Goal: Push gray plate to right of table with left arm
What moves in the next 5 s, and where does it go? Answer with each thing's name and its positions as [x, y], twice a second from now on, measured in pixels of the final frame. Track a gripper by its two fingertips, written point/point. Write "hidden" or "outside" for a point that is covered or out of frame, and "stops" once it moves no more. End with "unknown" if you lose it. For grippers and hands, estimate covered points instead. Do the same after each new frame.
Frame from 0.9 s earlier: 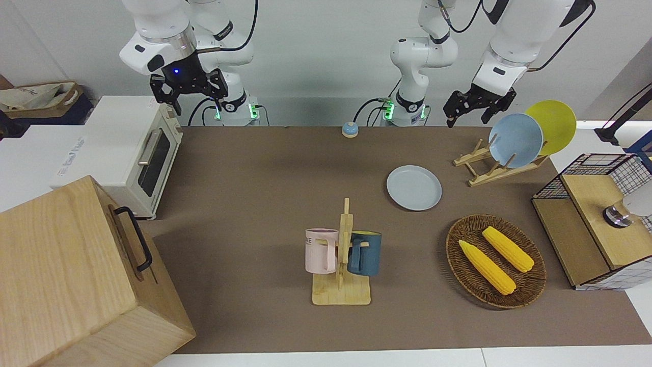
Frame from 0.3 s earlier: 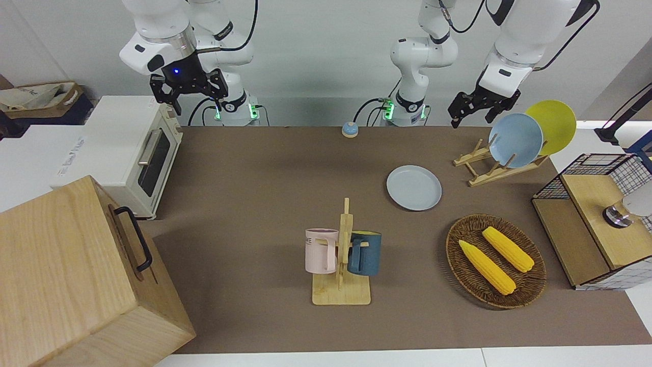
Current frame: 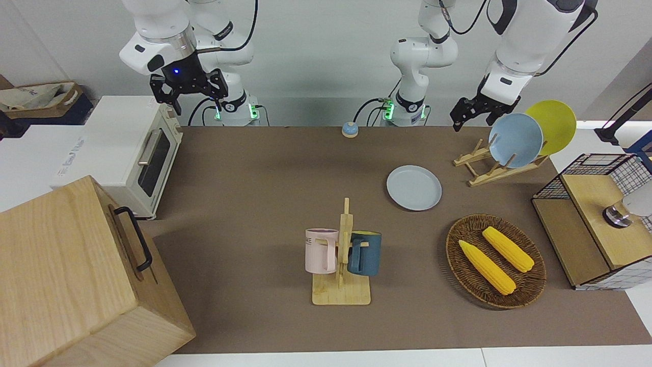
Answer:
gray plate: [414, 188] [414, 188] [414, 188] [414, 188] [414, 188] [415, 186] [415, 186] [401, 189] [352, 193] [318, 190] [282, 187]
right gripper: [456, 131]/[489, 126] [454, 141]/[485, 135] [444, 162]/[473, 156] [438, 172]/[459, 168] [432, 182]/[445, 179] [435, 186]/[439, 184] [435, 187]/[438, 185] [421, 187]/[424, 185] [374, 189]/[377, 187] [339, 184]/[342, 182] [303, 179]/[306, 177]

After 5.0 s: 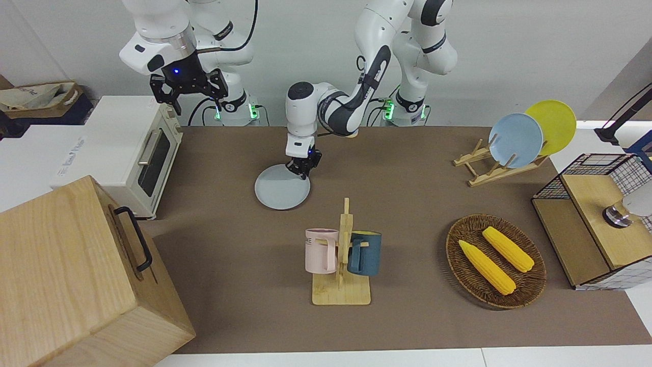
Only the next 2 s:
right gripper: [303, 179]/[306, 177] [299, 181]/[309, 176] [302, 183]/[325, 170] [335, 175]/[363, 165] [377, 161]/[408, 156]

